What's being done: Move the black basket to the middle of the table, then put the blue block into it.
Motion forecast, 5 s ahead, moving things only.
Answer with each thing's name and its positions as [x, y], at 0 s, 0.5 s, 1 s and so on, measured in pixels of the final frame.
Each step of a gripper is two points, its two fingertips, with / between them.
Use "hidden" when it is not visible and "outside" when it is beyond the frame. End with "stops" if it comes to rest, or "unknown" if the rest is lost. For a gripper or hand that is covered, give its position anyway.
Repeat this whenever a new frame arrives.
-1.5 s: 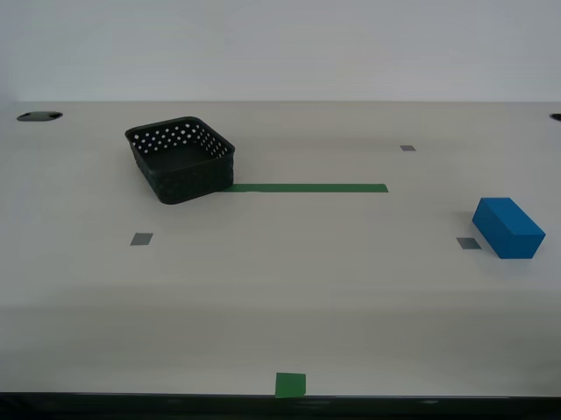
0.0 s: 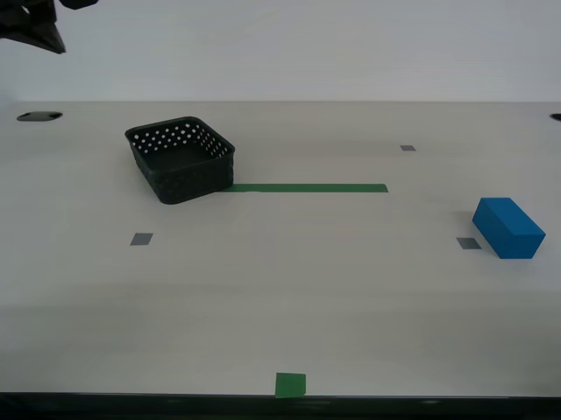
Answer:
black perforated basket: [181, 160] [181, 160] [196, 160] [196, 160] [196, 160] [194, 163] [238, 135] [291, 127] [313, 141] [312, 166] [301, 175]
left gripper: [61, 53]/[66, 52] [117, 139]/[121, 136] [128, 143]/[152, 133] [142, 145]/[170, 136] [139, 184]/[175, 173] [155, 178]/[160, 176] [193, 146]/[199, 145] [241, 140]/[246, 138] [263, 155]/[268, 153] [256, 166]/[280, 159] [225, 156]/[259, 146]

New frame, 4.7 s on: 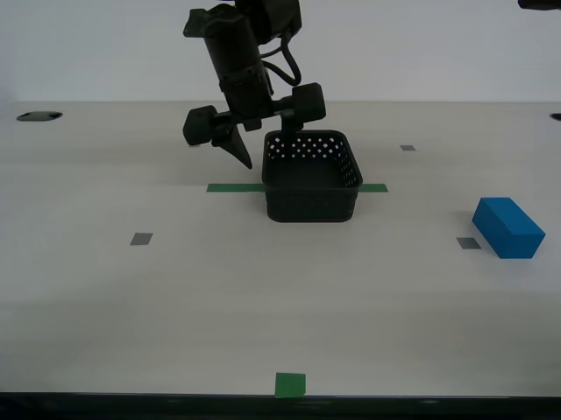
black perforated basket: [311, 177] [295, 174] stops
blue block: [508, 228] [508, 228] [508, 228] [508, 228] [508, 228] [493, 154] [436, 77] [338, 63] [301, 137] [287, 167] [287, 167]
left gripper: [251, 169]/[287, 158] [209, 149]/[243, 139] [162, 64]/[196, 60] [151, 64]/[185, 61] [147, 64]/[181, 61] stops
right gripper: outside outside [554, 123]/[559, 123] [513, 185]/[547, 184] [477, 236]/[524, 234] [470, 162]/[506, 158] [419, 84]/[448, 81] [323, 70]/[351, 68] [290, 129]/[320, 127] [283, 123]/[322, 124] [281, 123]/[323, 125]

